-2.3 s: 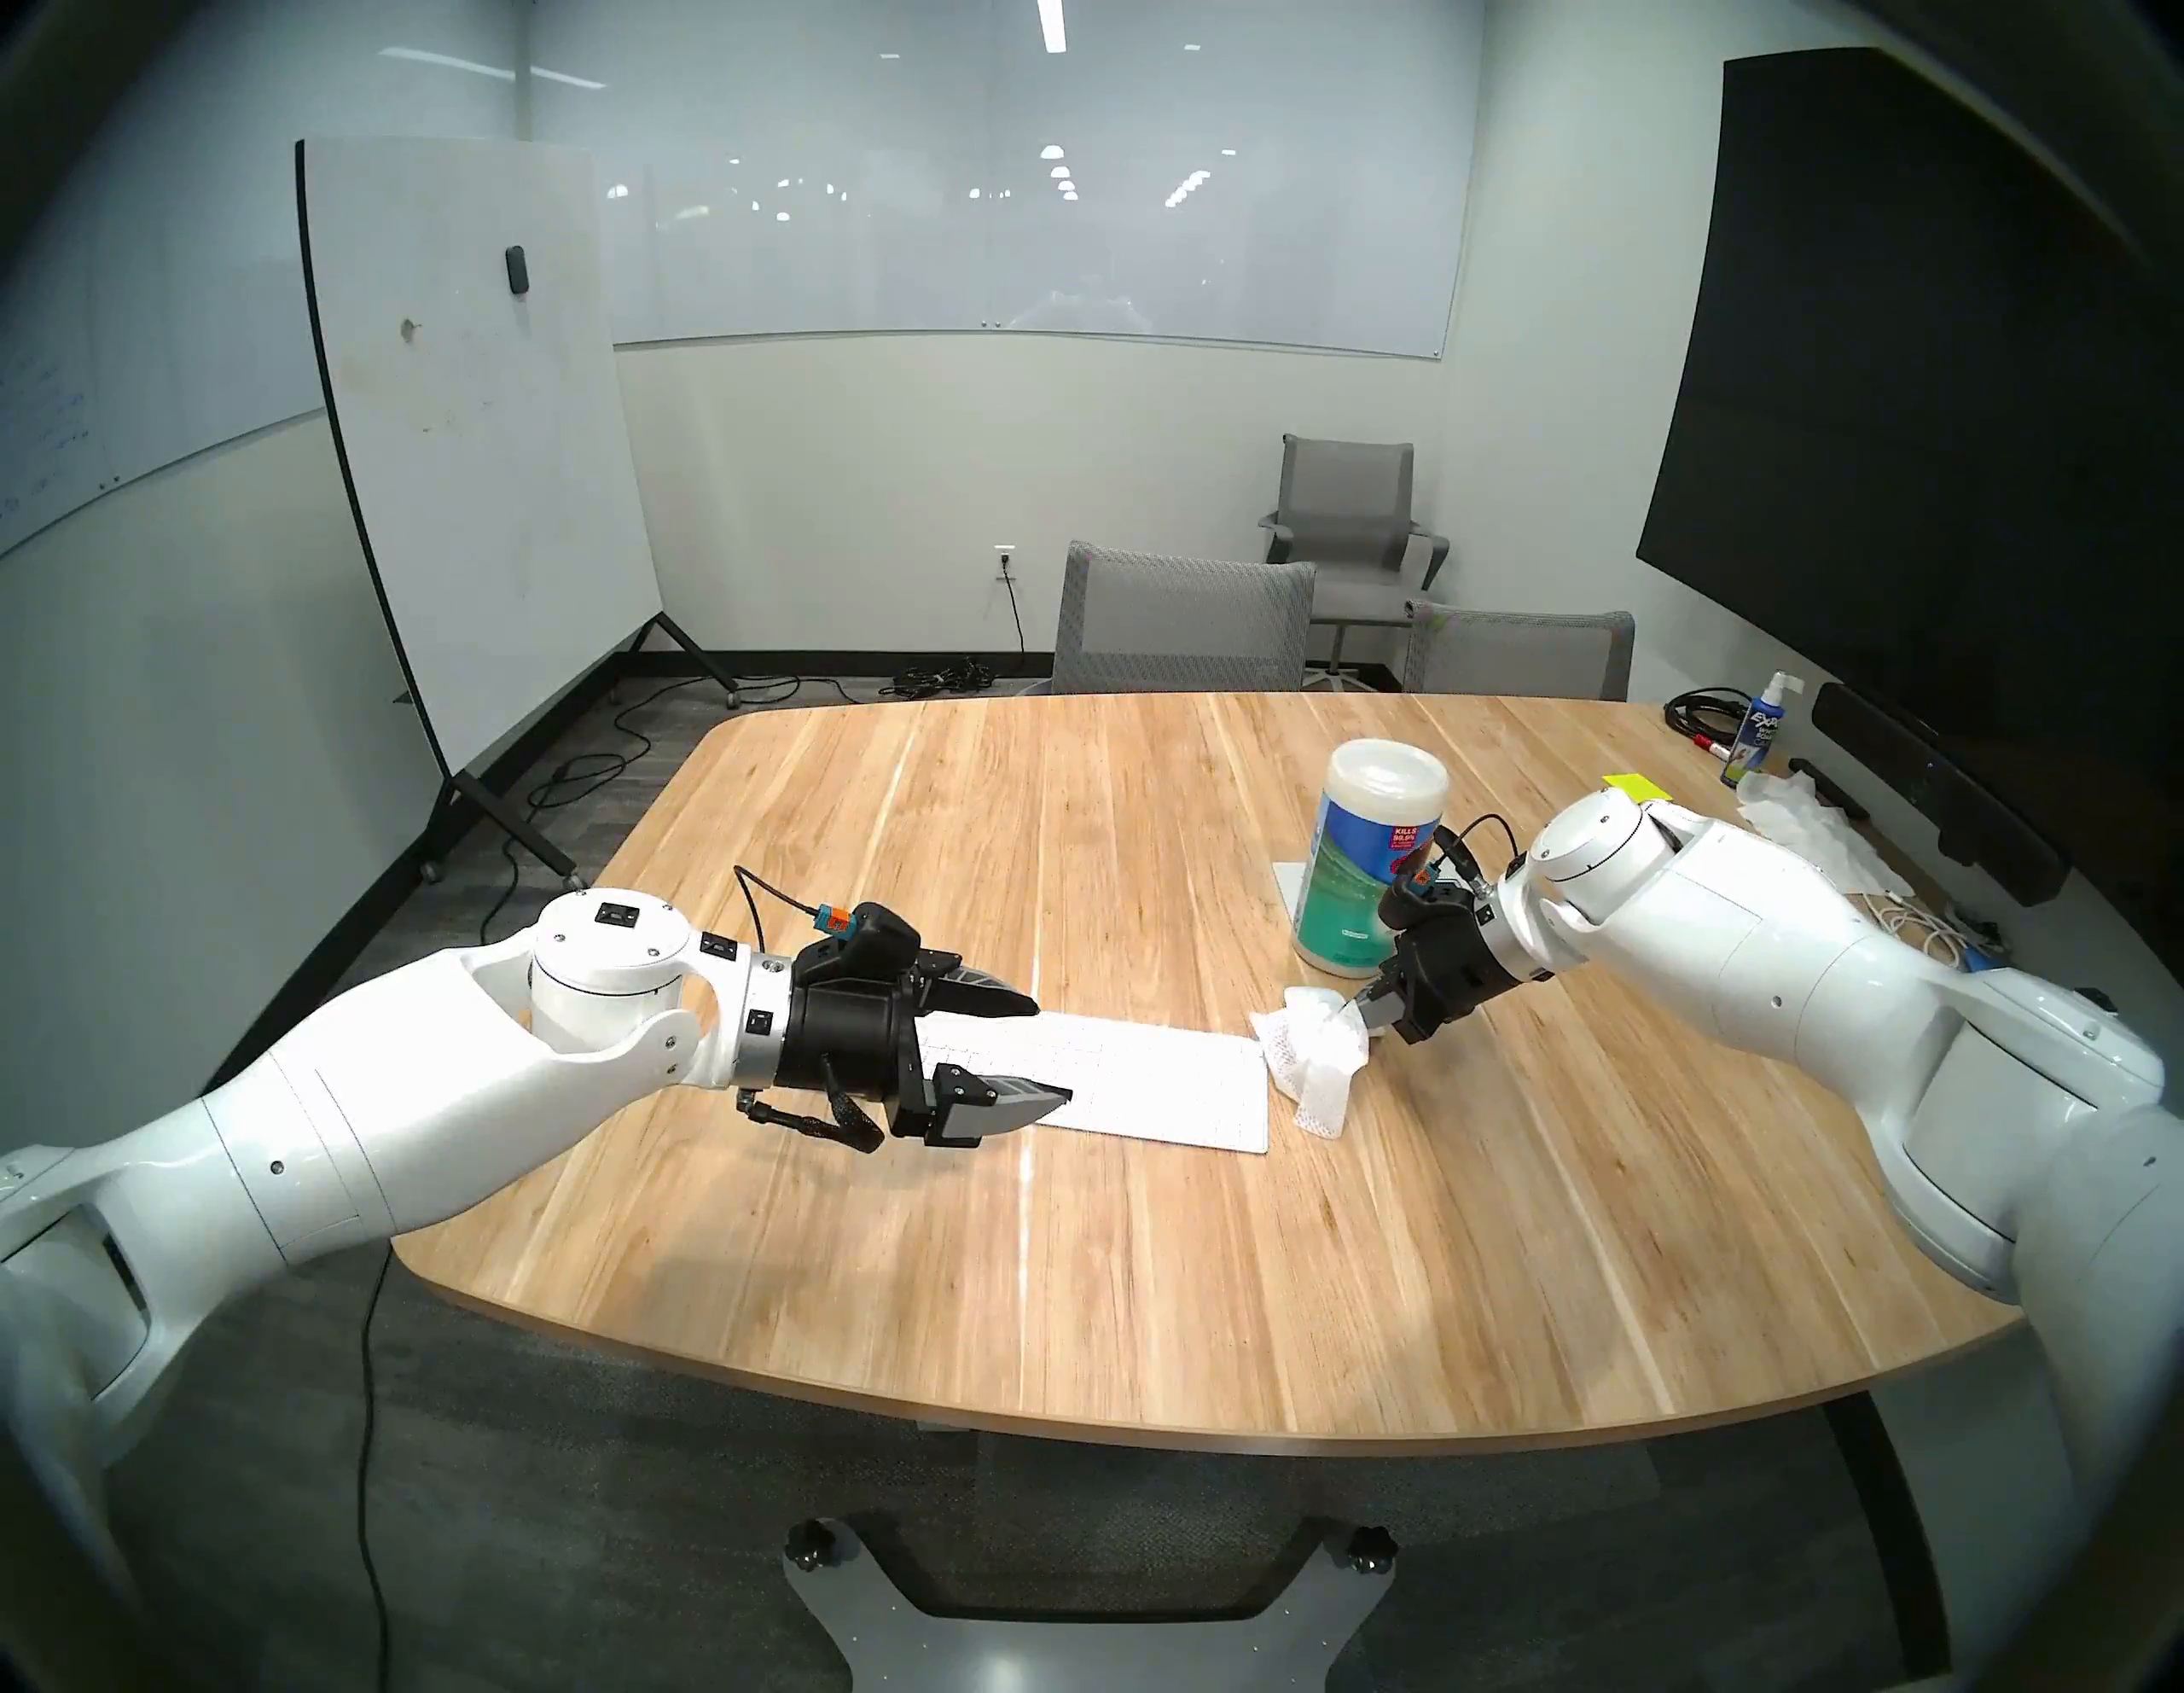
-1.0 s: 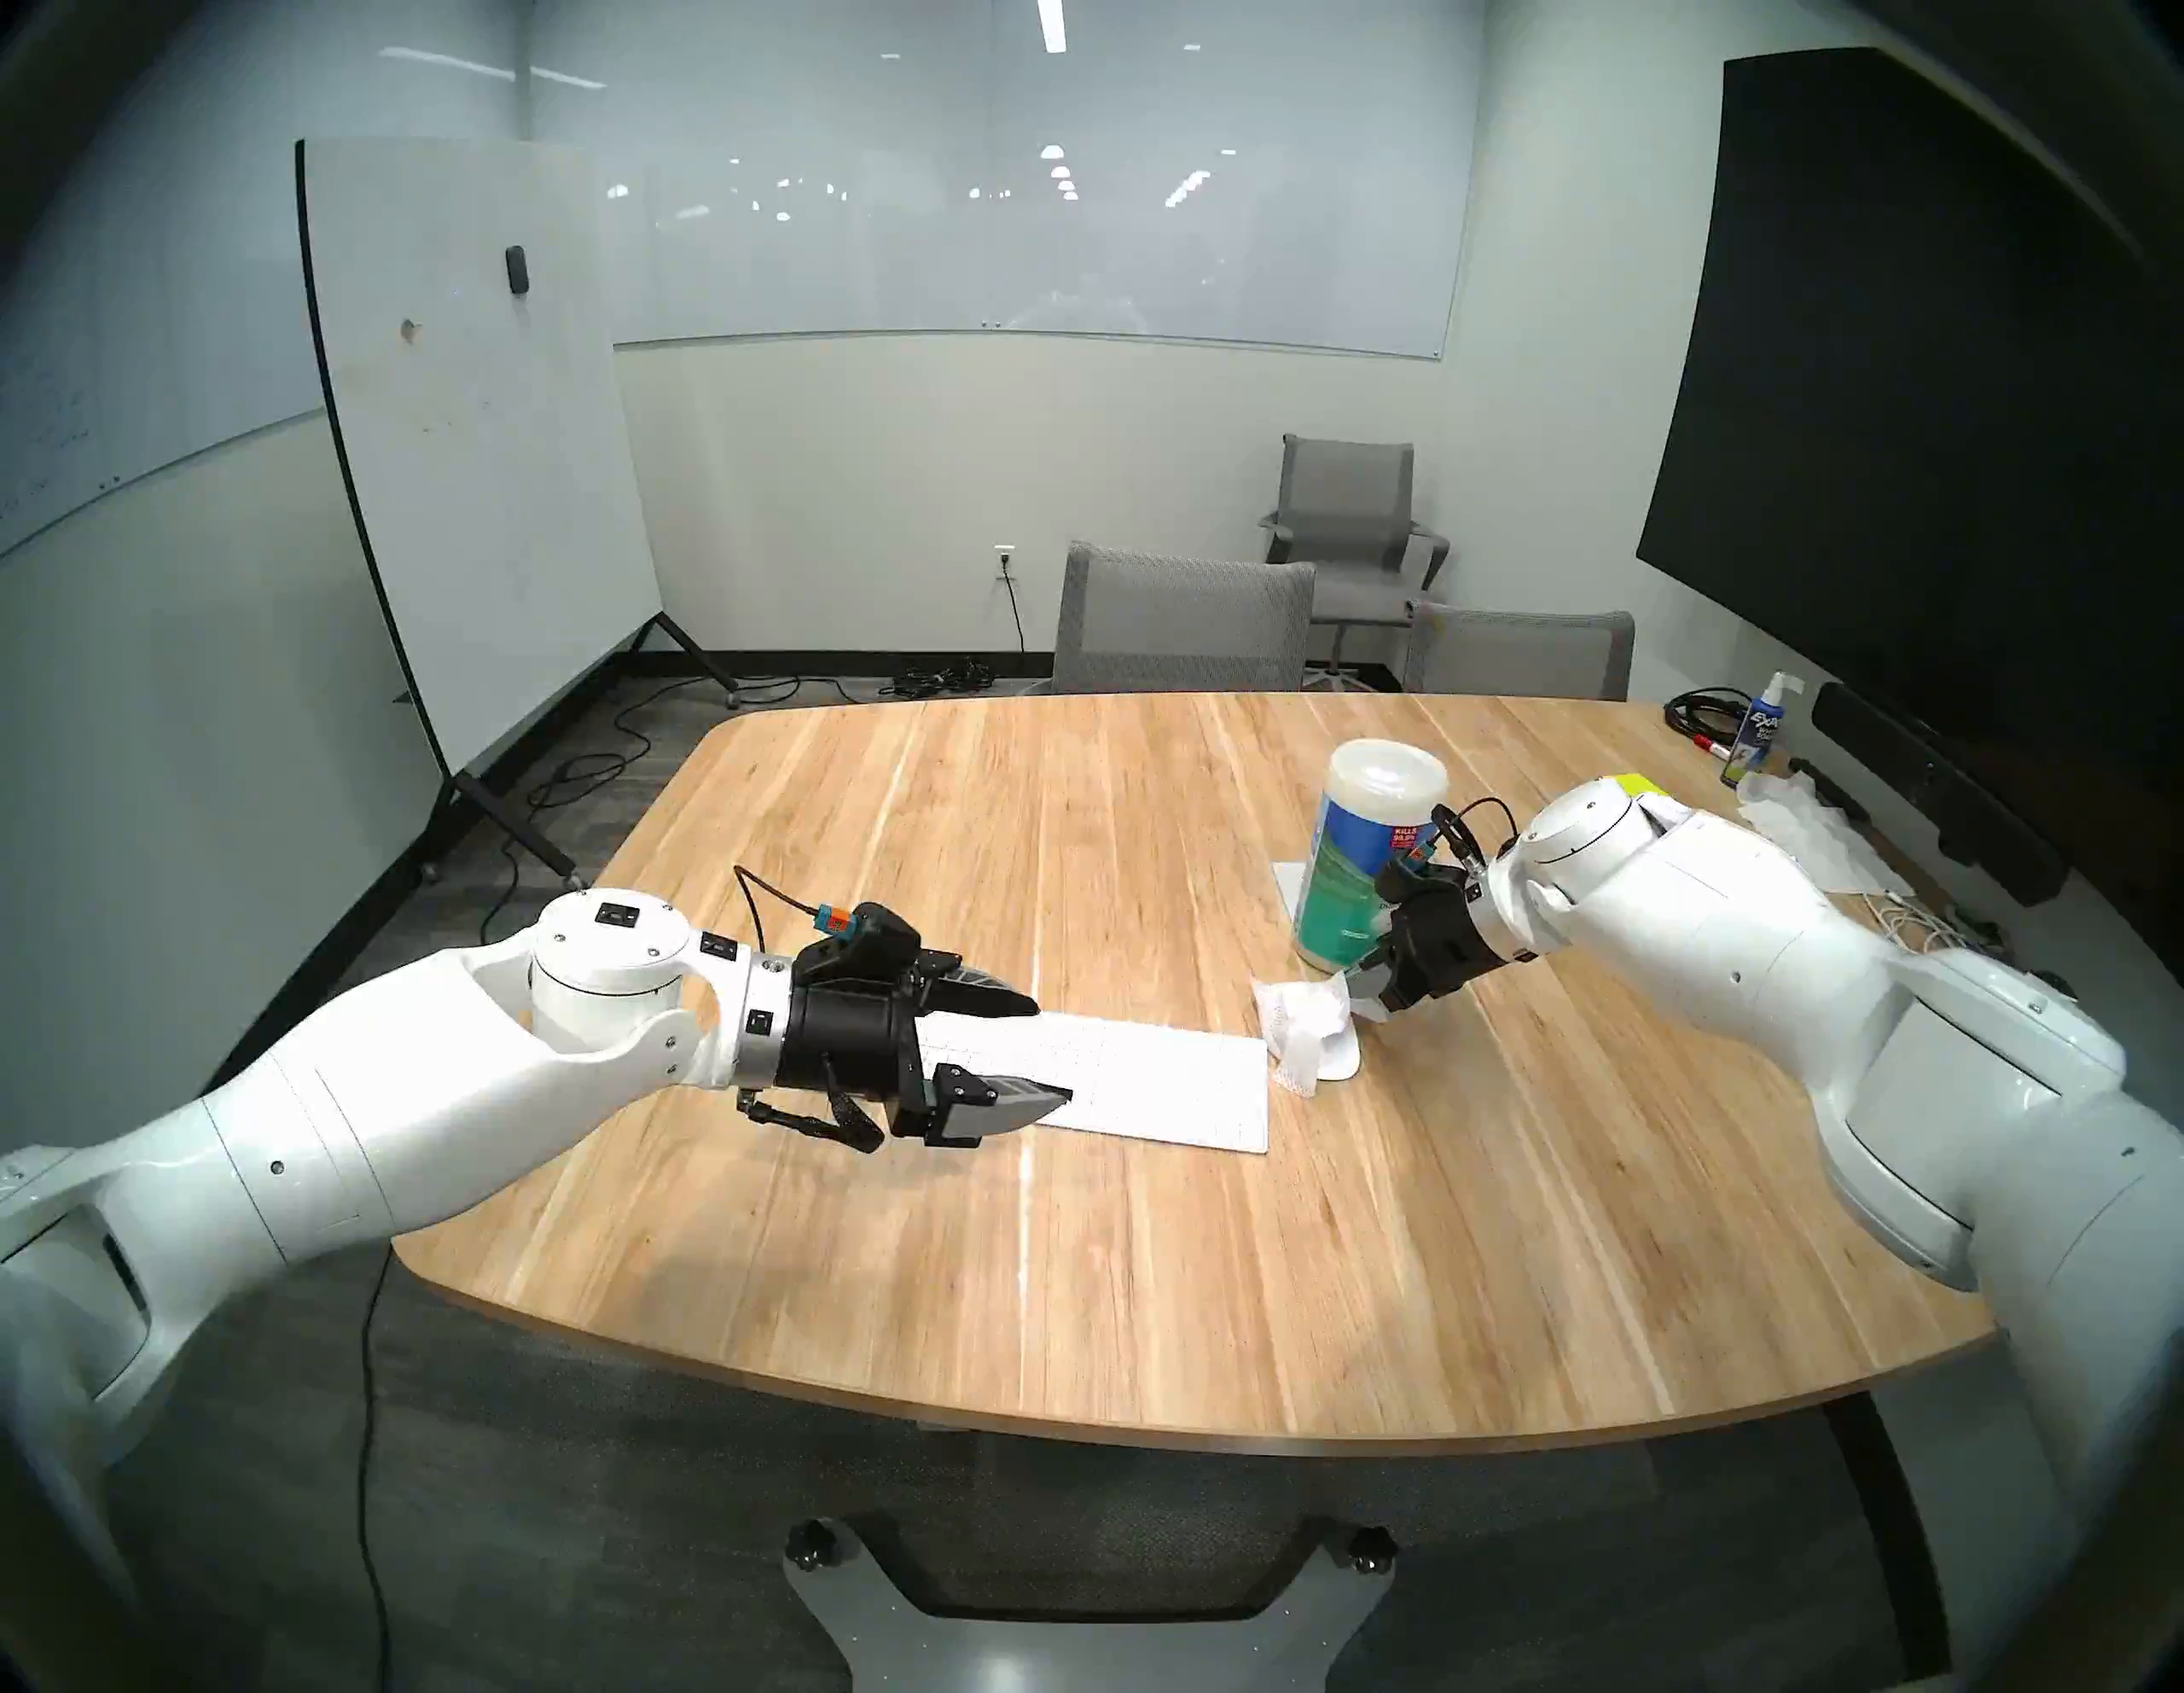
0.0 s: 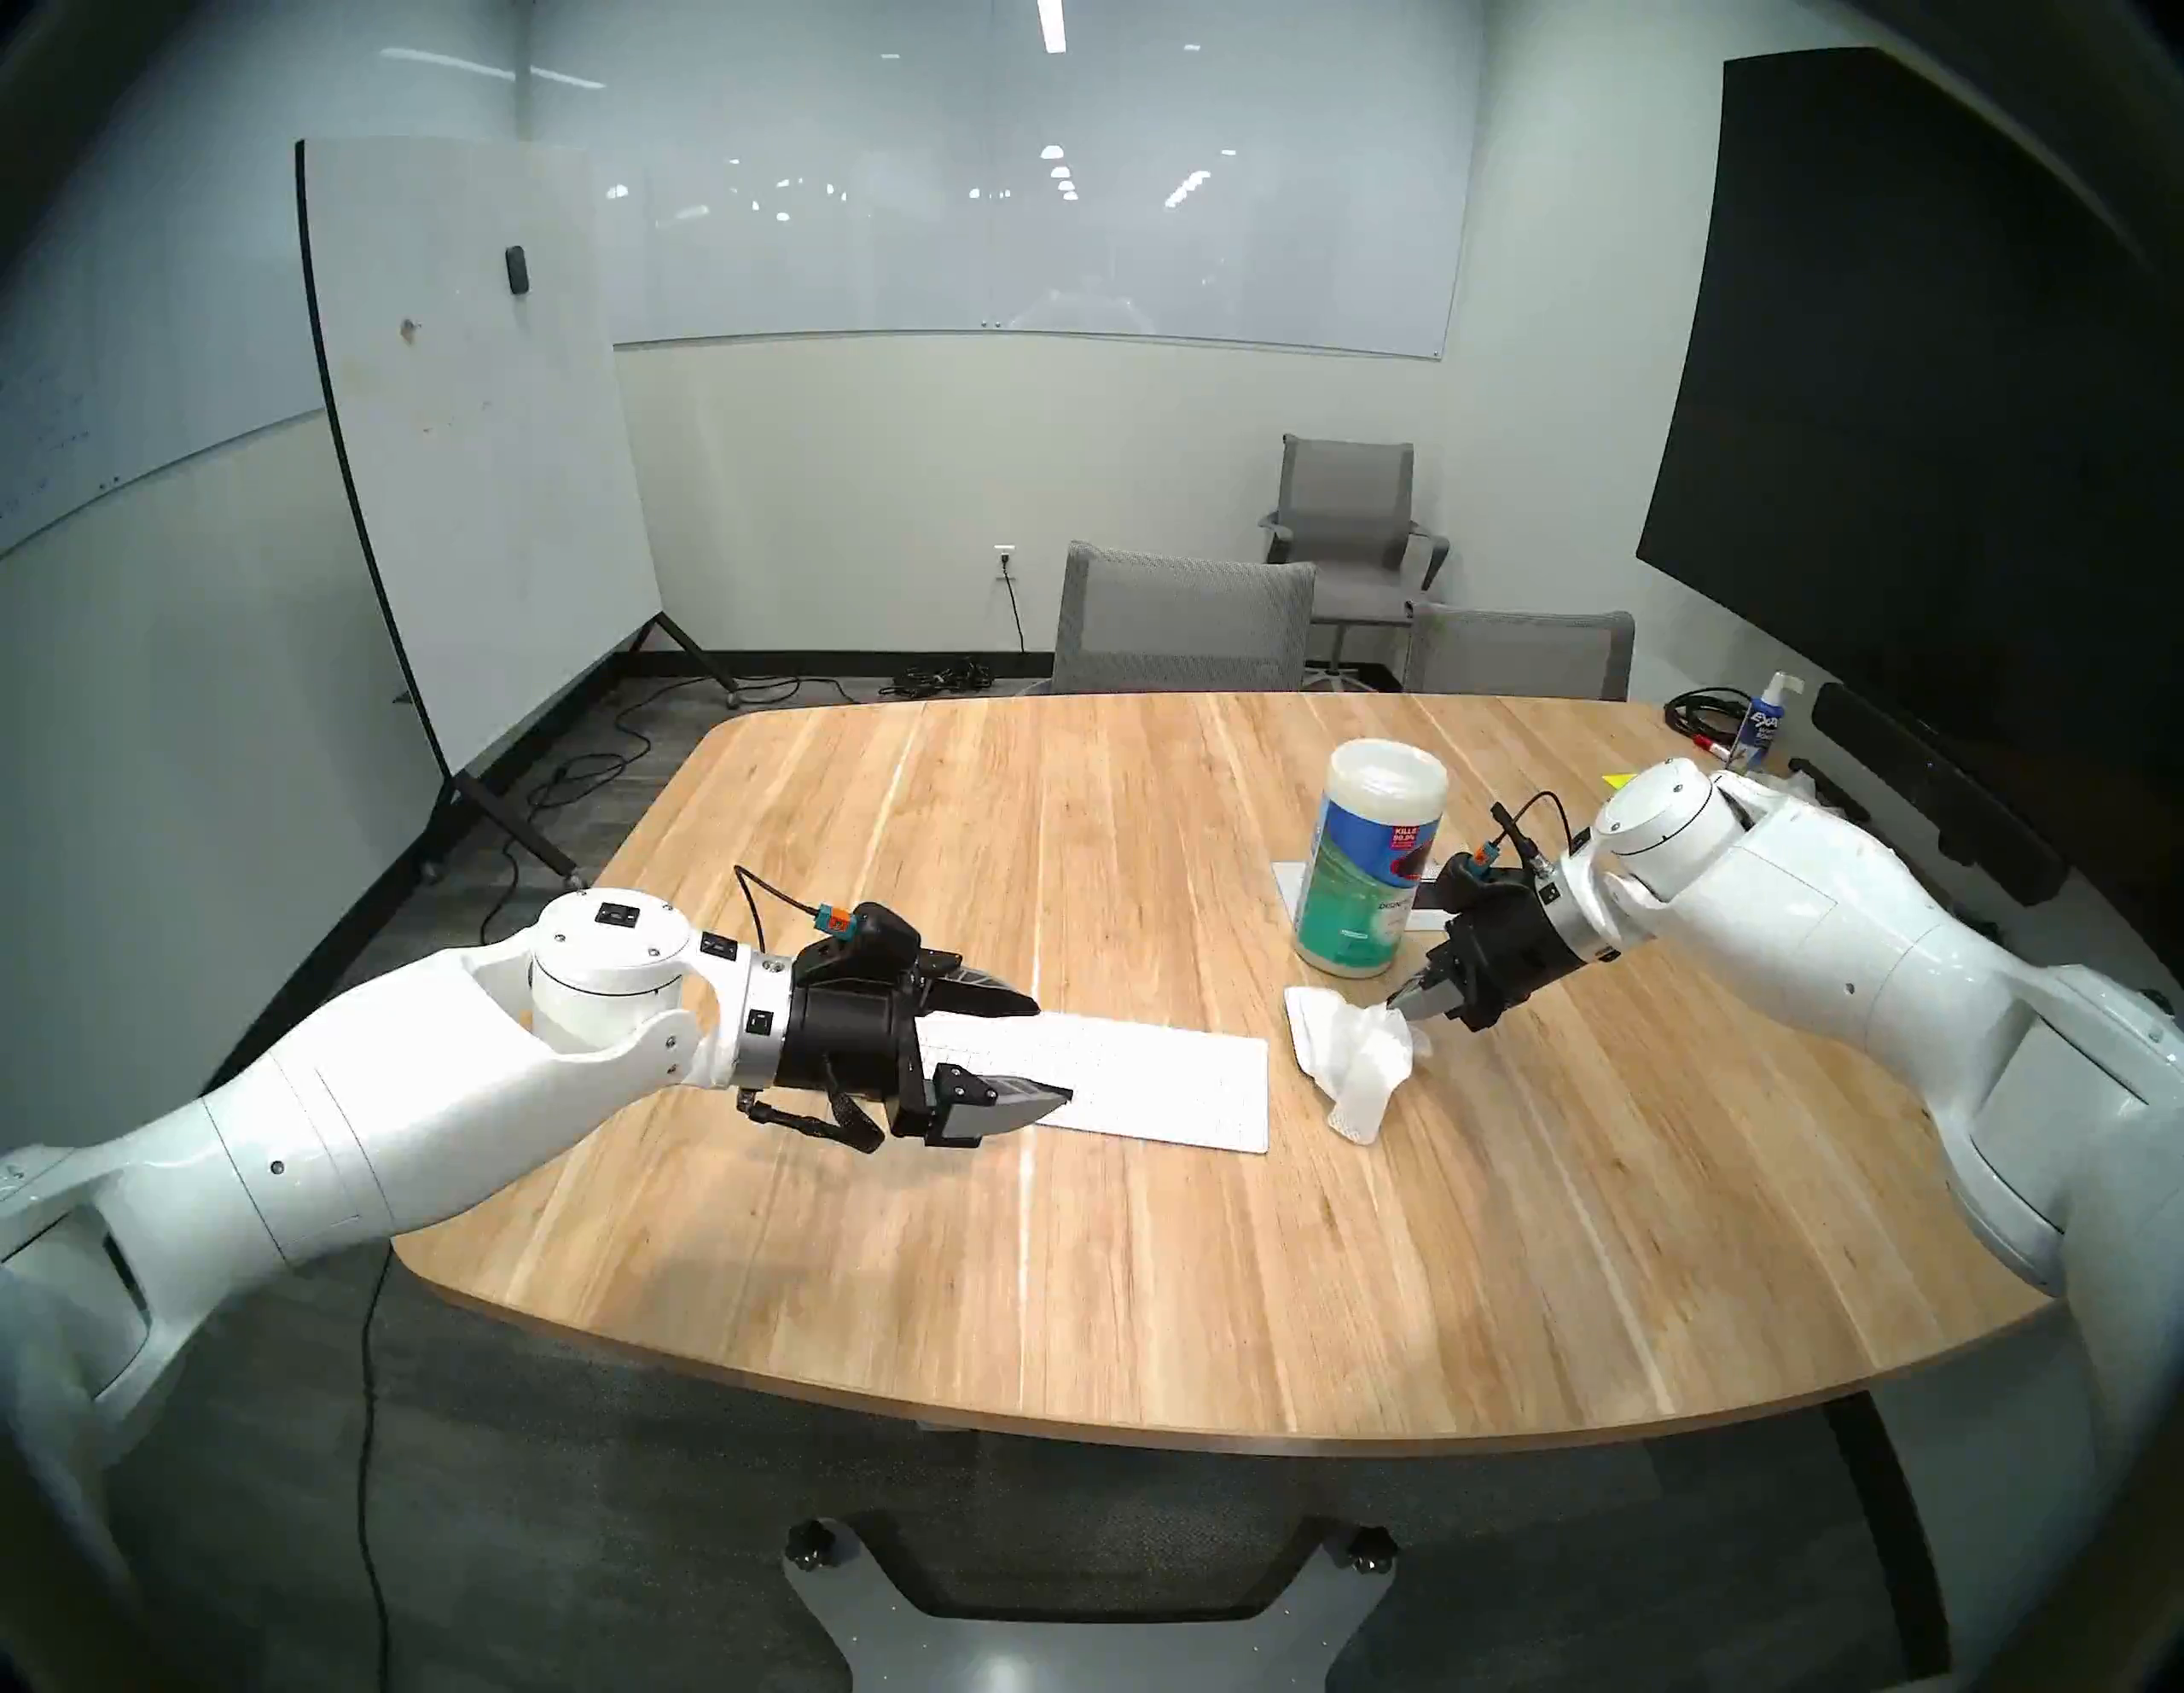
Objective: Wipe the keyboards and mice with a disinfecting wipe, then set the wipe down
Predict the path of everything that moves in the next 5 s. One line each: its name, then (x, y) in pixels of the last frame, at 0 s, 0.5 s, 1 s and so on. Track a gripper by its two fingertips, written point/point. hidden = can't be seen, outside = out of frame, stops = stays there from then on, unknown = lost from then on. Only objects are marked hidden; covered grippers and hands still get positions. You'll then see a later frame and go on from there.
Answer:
white disinfecting wipe: (1365, 1065) (1382, 1085) (1358, 1092) (1338, 1085) (1332, 1087) (1321, 1097) (1301, 1110) (1275, 1124) (1249, 1137) (1259, 1143) (1239, 1167)
robot's right gripper: (1383, 1012)/(1382, 1014) (1411, 1046)/(1411, 1048) (1380, 1045)/(1379, 1047) (1363, 1046)/(1362, 1048) (1349, 1042)/(1348, 1044) (1330, 1053)/(1329, 1055) (1309, 1065)/(1309, 1067) (1280, 1076)/(1280, 1078) (1255, 1080)/(1255, 1083) (1259, 1088)/(1259, 1091) (1260, 1118)/(1260, 1120)

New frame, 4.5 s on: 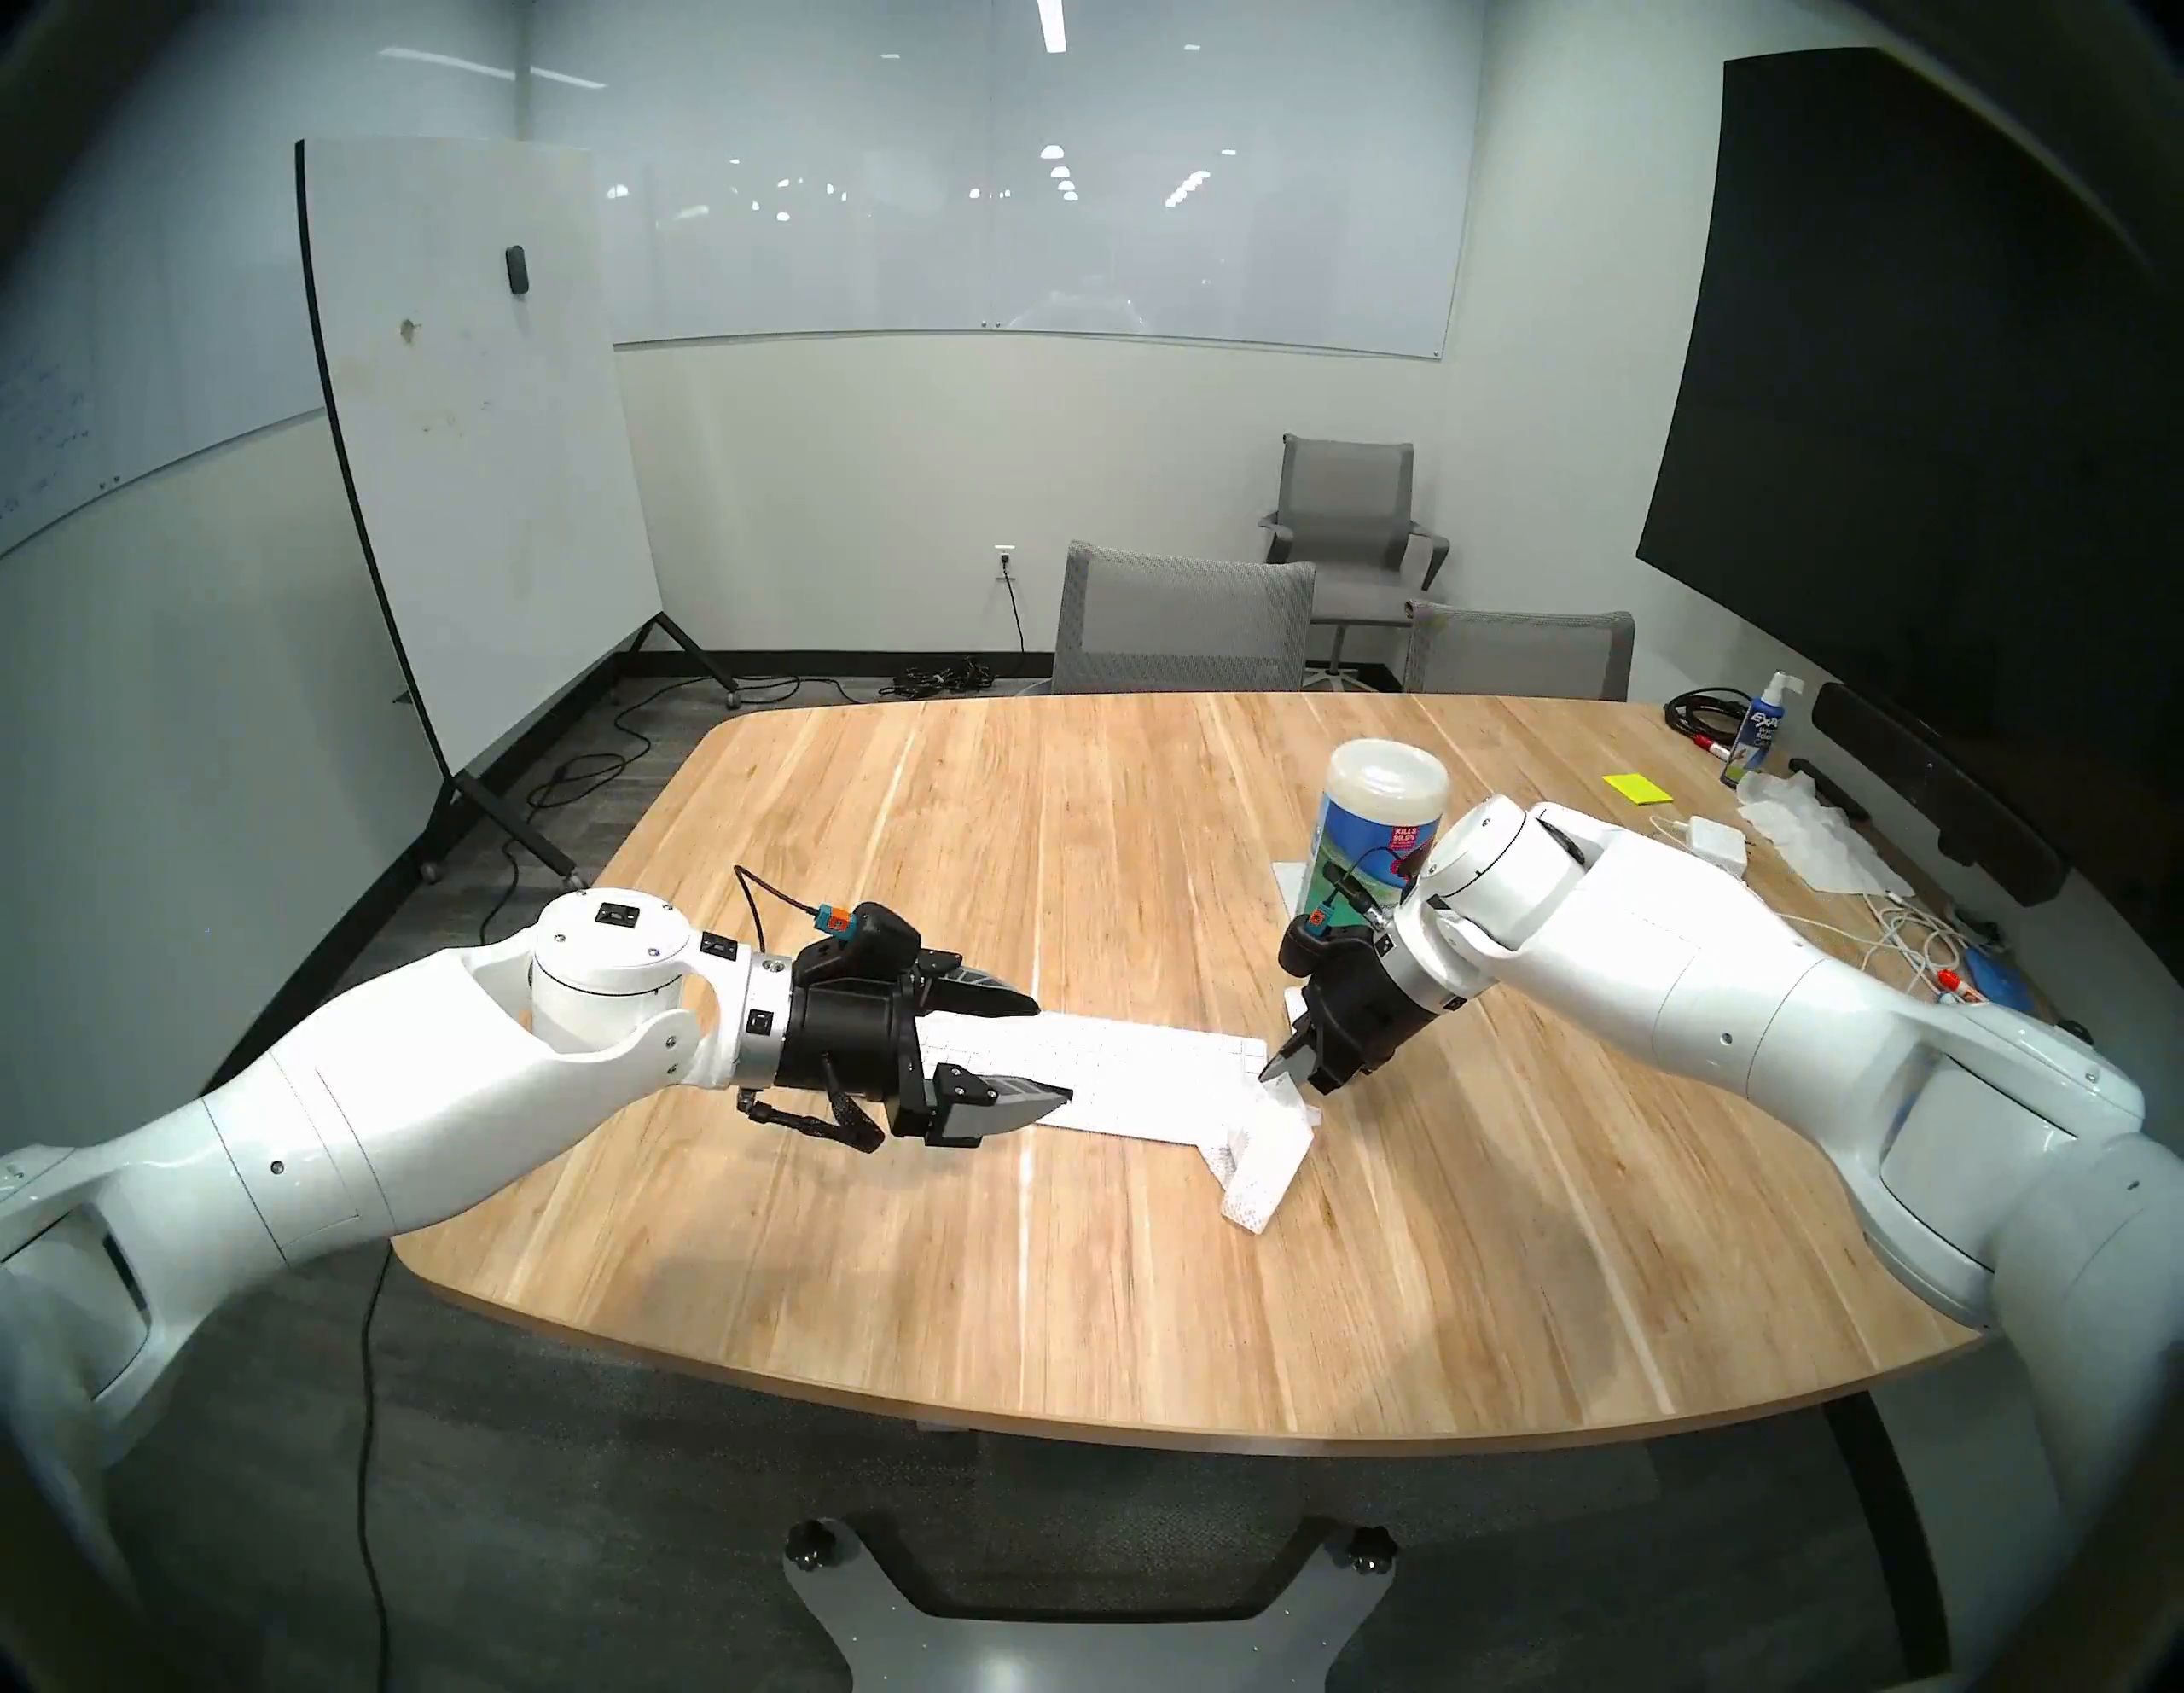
white disinfecting wipe: (1259, 1143) (1239, 1167) (1239, 1171) (1227, 1163) (1216, 1138) (1207, 1092) (1215, 1088) (1221, 1120) (1219, 1154) (1213, 1177) (1198, 1151)
robot's right gripper: (1259, 1088)/(1259, 1091) (1260, 1118)/(1260, 1120) (1269, 1127)/(1268, 1129) (1237, 1122)/(1236, 1124) (1211, 1097)/(1209, 1099) (1229, 1061)/(1227, 1063) (1258, 1058)/(1257, 1060) (1288, 1109)/(1287, 1111) (1283, 1148)/(1283, 1151) (1243, 1134)/(1242, 1136) (1214, 1096)/(1213, 1098)

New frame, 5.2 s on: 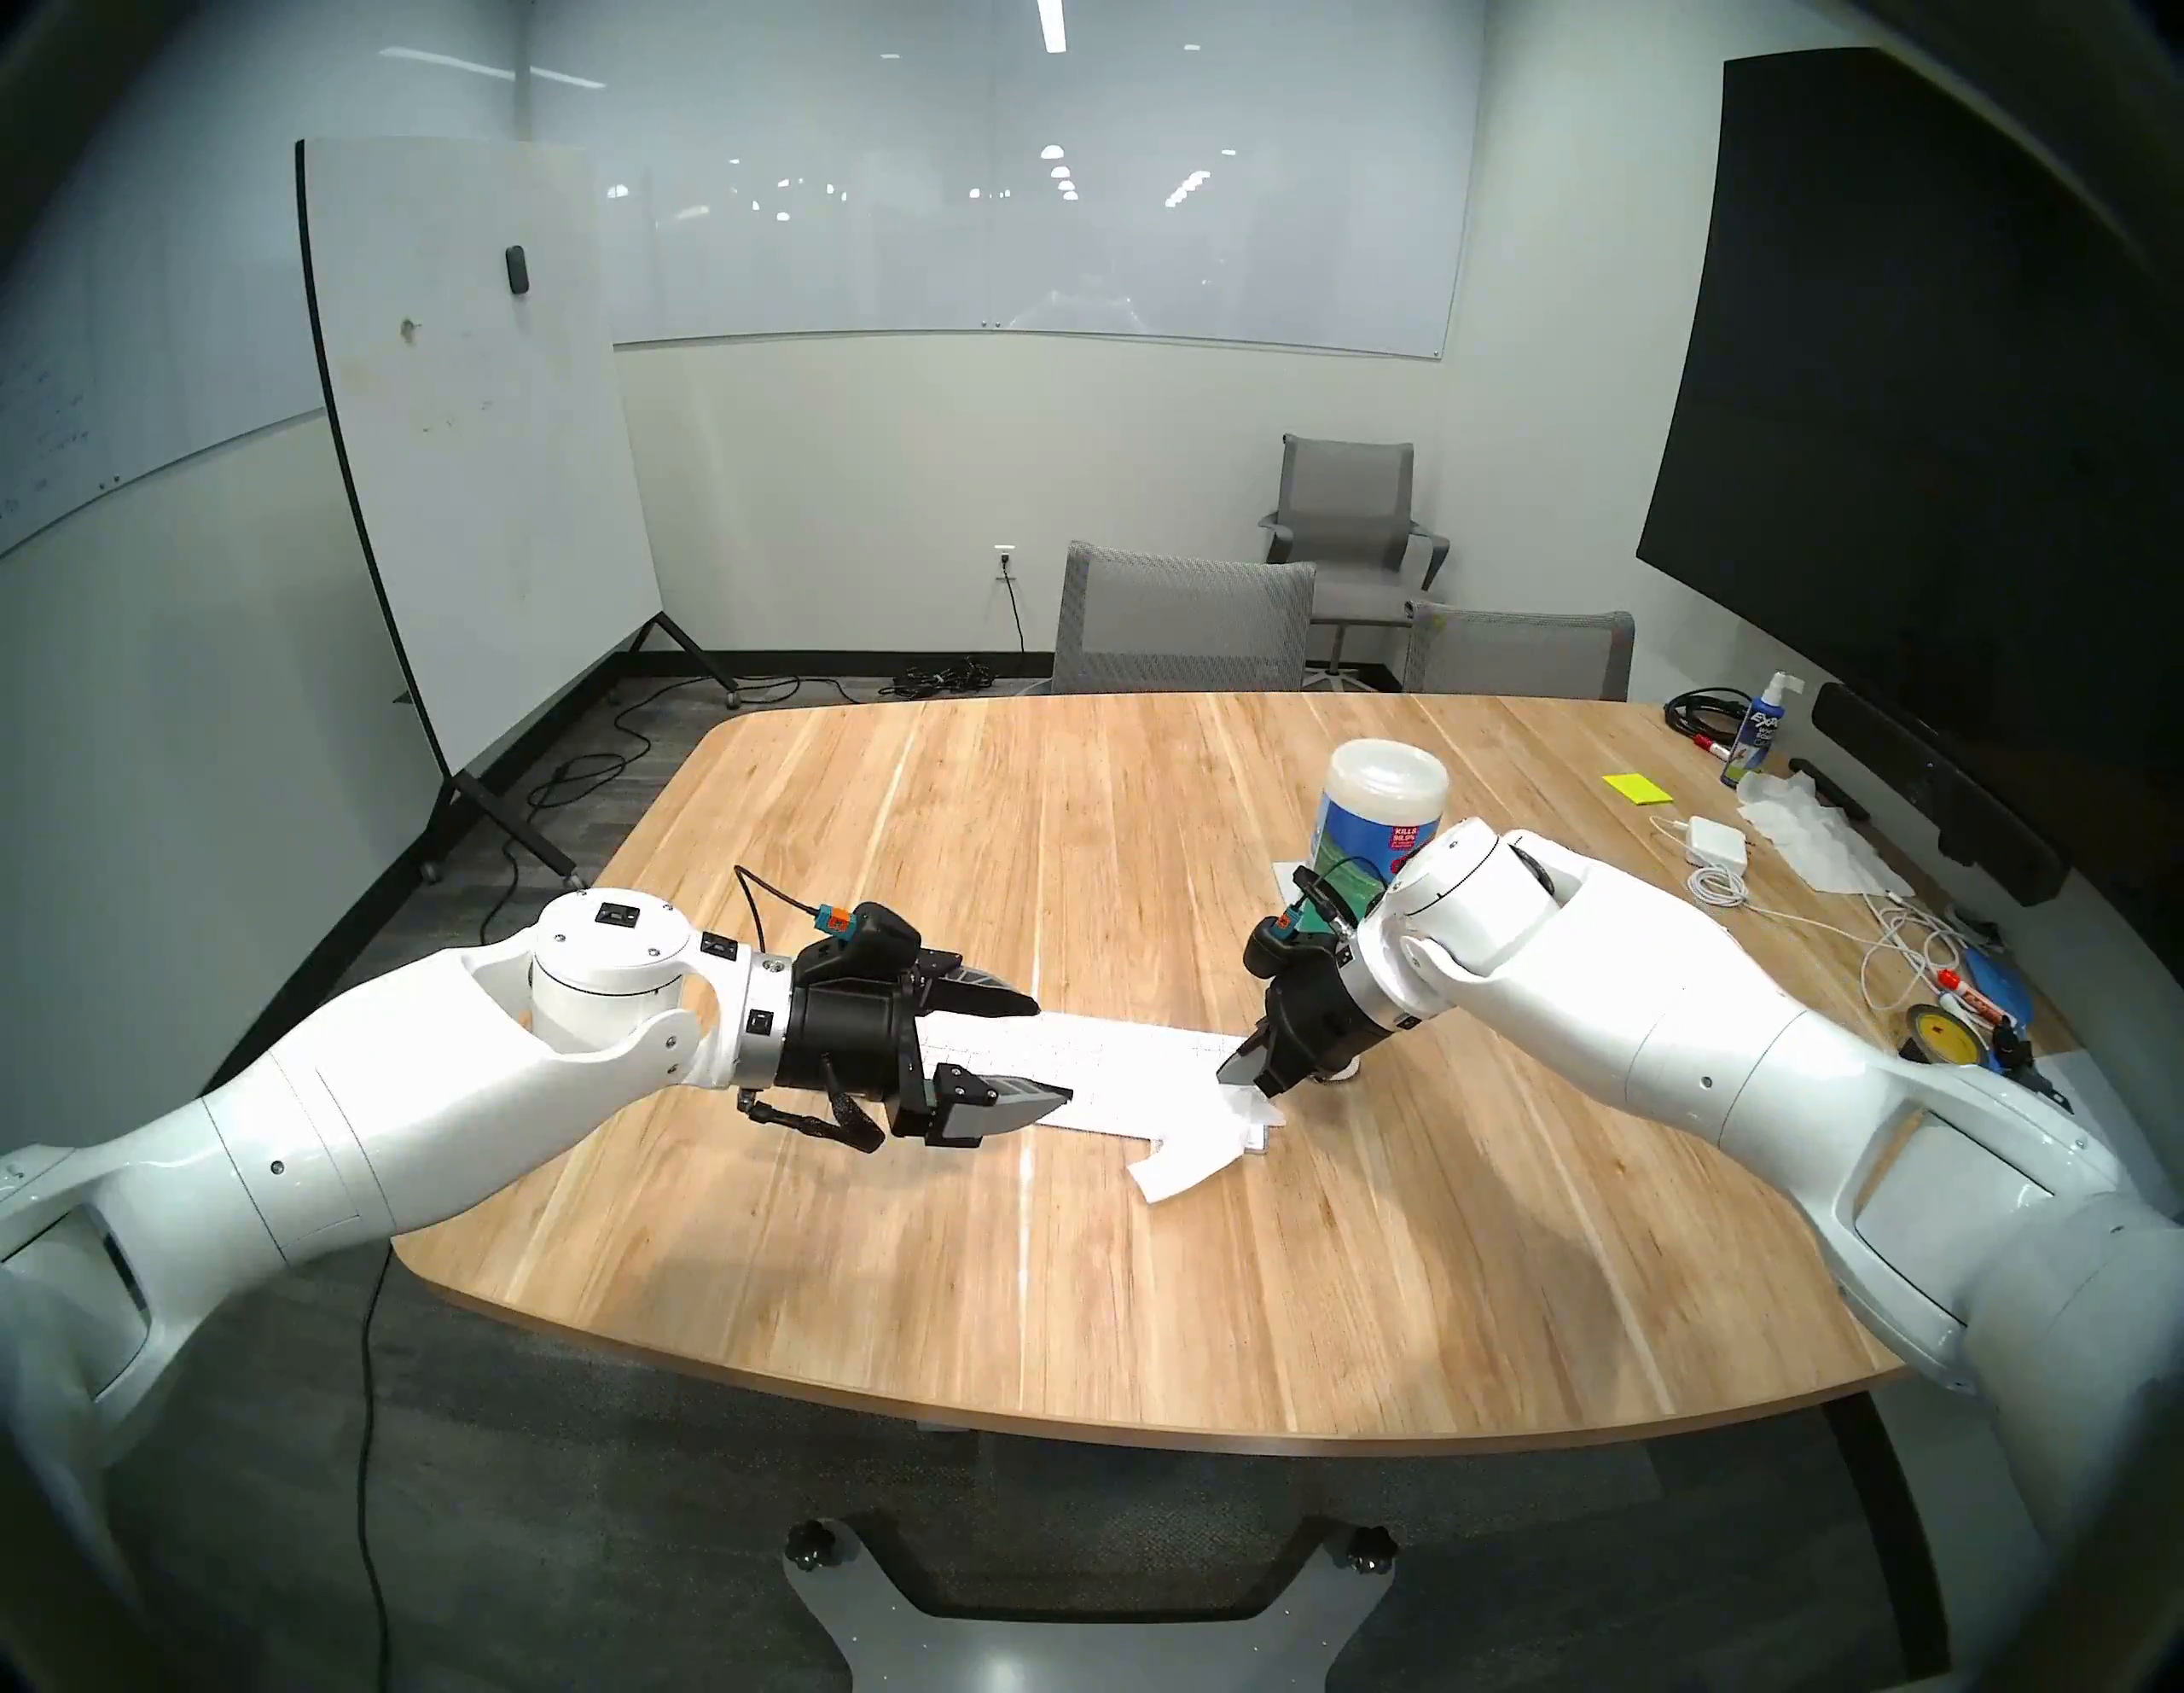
white disinfecting wipe: (1205, 1133) (1211, 1085) (1259, 1075) (1298, 1071) (1353, 1045) (1416, 1001) (1435, 993) stops
robot's right gripper: (1218, 1081)/(1217, 1083) (1236, 1051)/(1234, 1053) (1290, 1050)/(1288, 1052) (1303, 1063)/(1302, 1065) (1375, 987)/(1375, 989) (1447, 955)/(1446, 956) (1465, 951)/(1463, 952) (1463, 948)/(1455, 952) (1472, 923)/(1427, 945) (1486, 905)/(1437, 931) (1500, 913)/(1449, 942)

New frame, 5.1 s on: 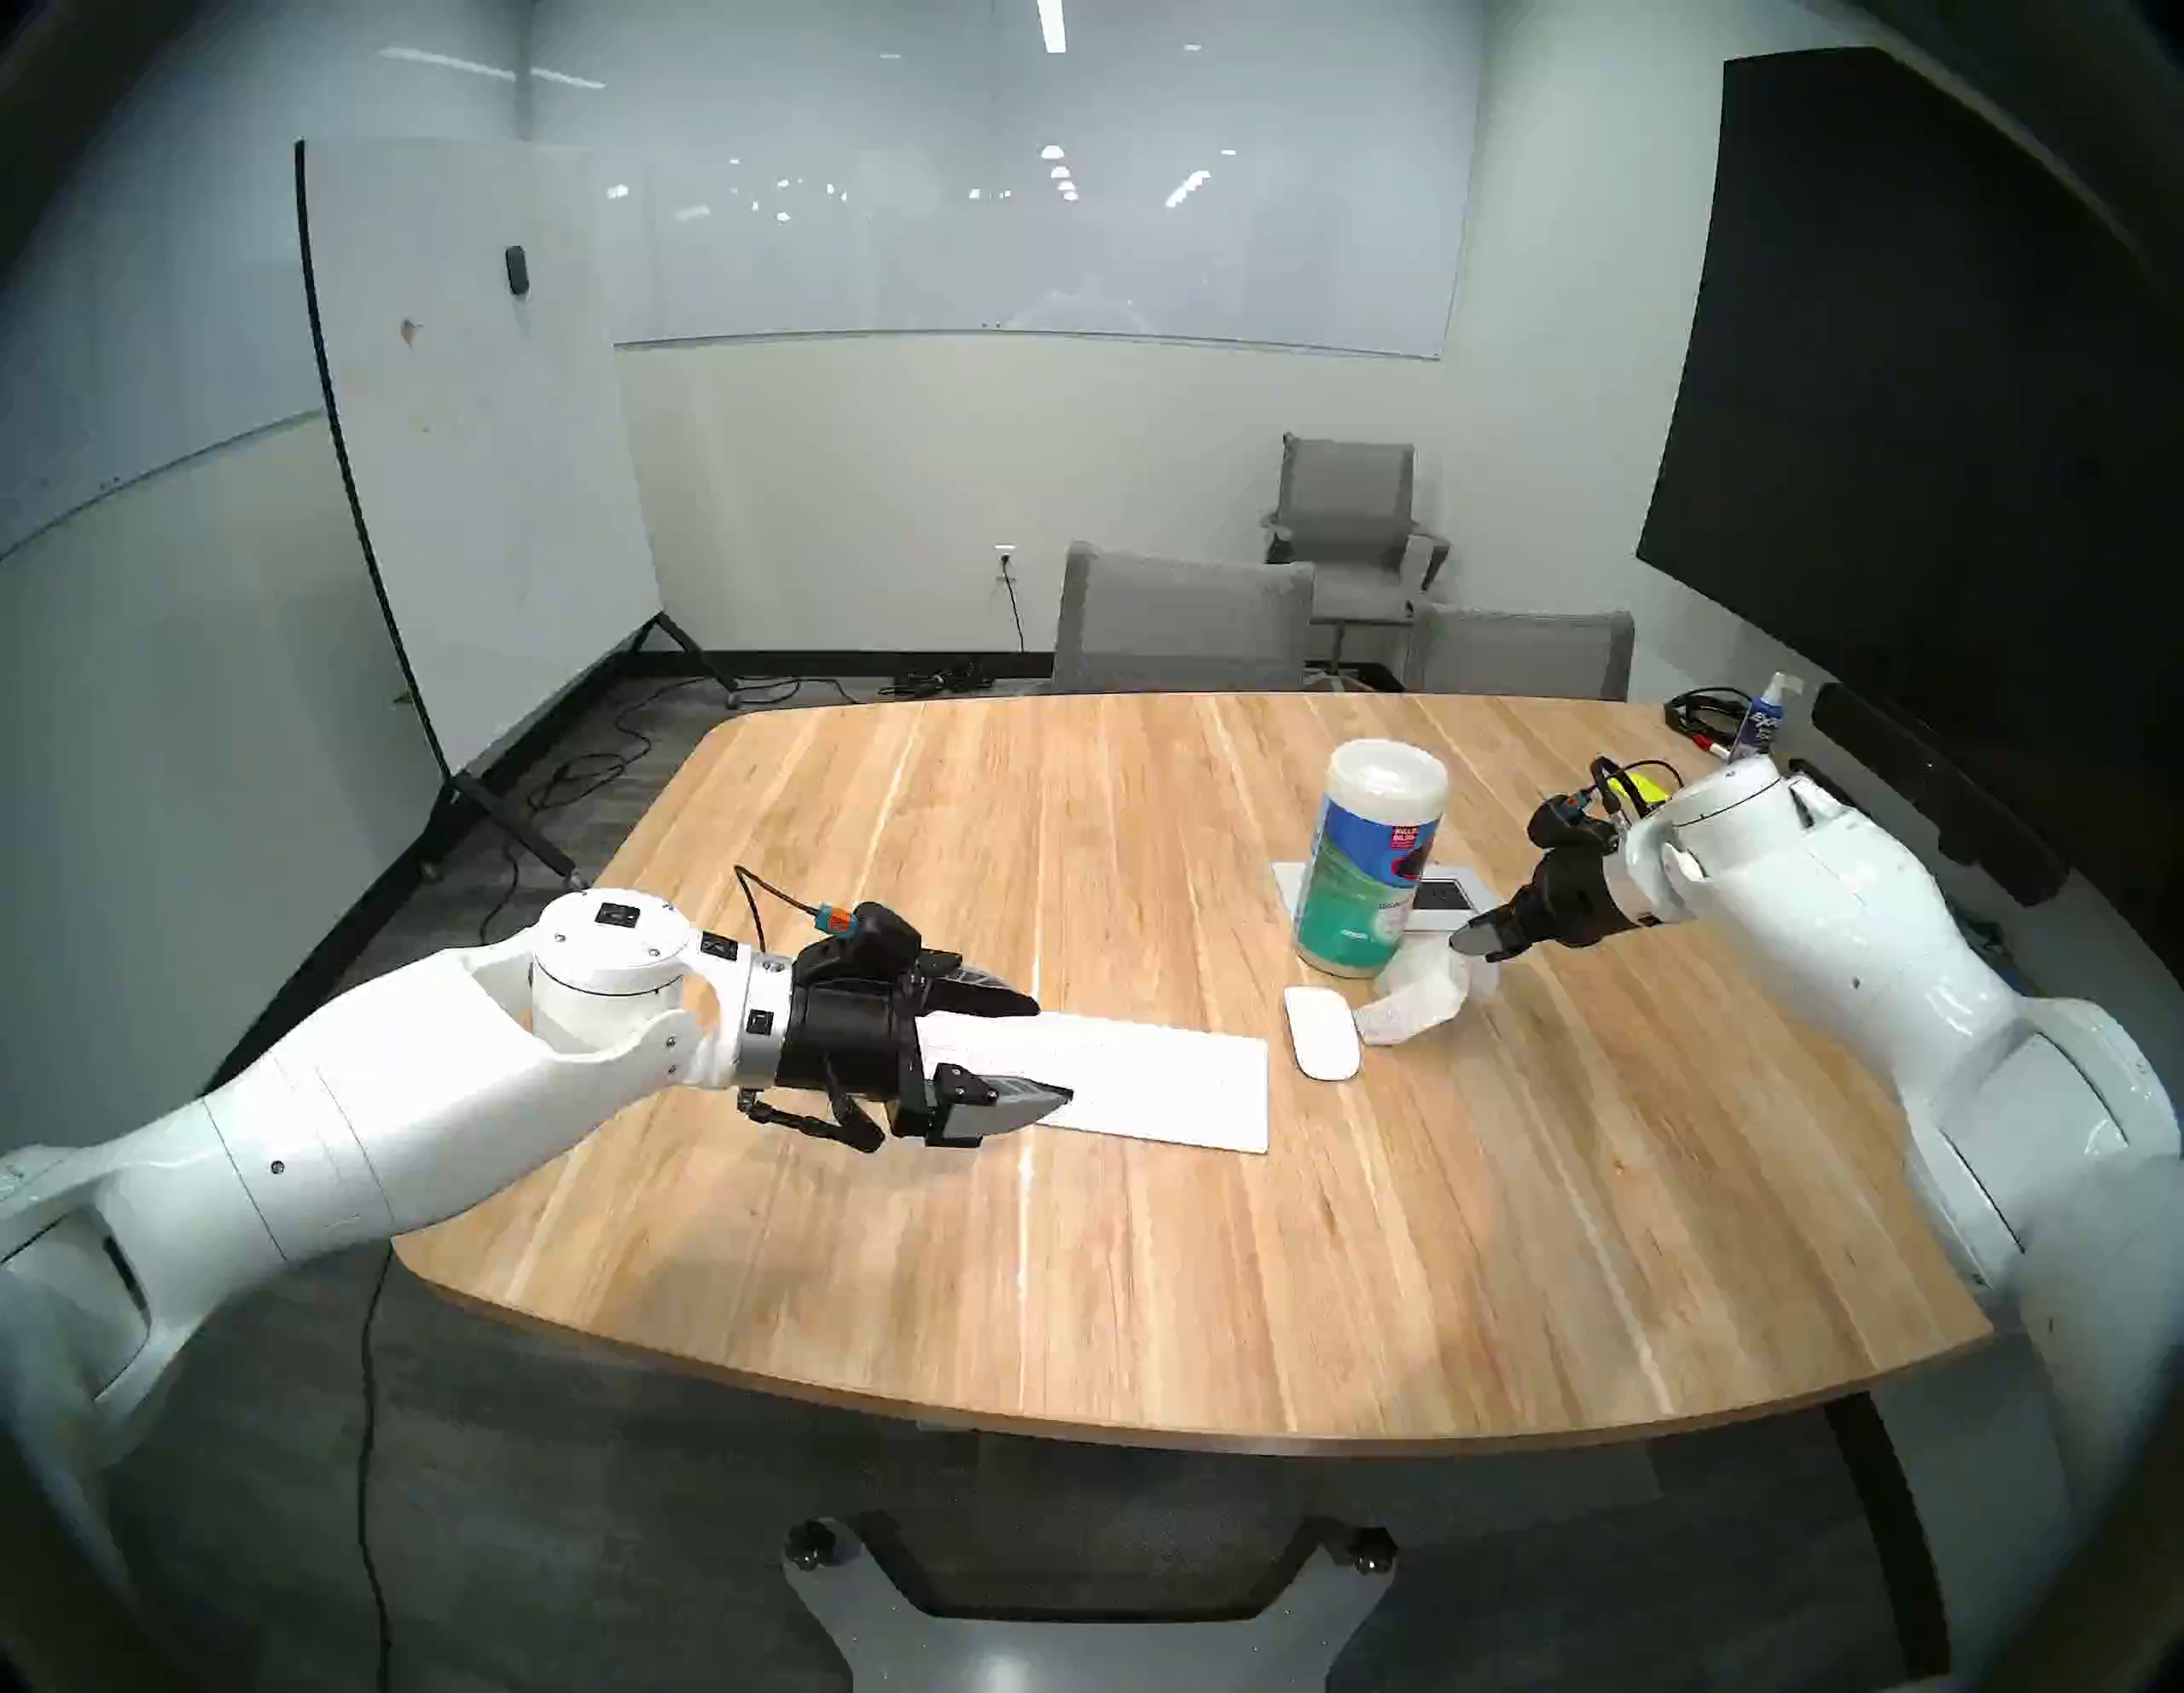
robot's right gripper: (1506, 913)/(1454, 943) (1525, 933)/(1475, 971) (1507, 919)/(1458, 957) (1526, 882)/(1478, 922) (1534, 924)/(1495, 978) (1558, 953)/(1527, 1015) (1555, 943)/(1525, 1002) (1542, 897)/(1514, 946) (1570, 860)/(1545, 889) (1599, 865)/(1572, 881) (1589, 894)/(1578, 909)

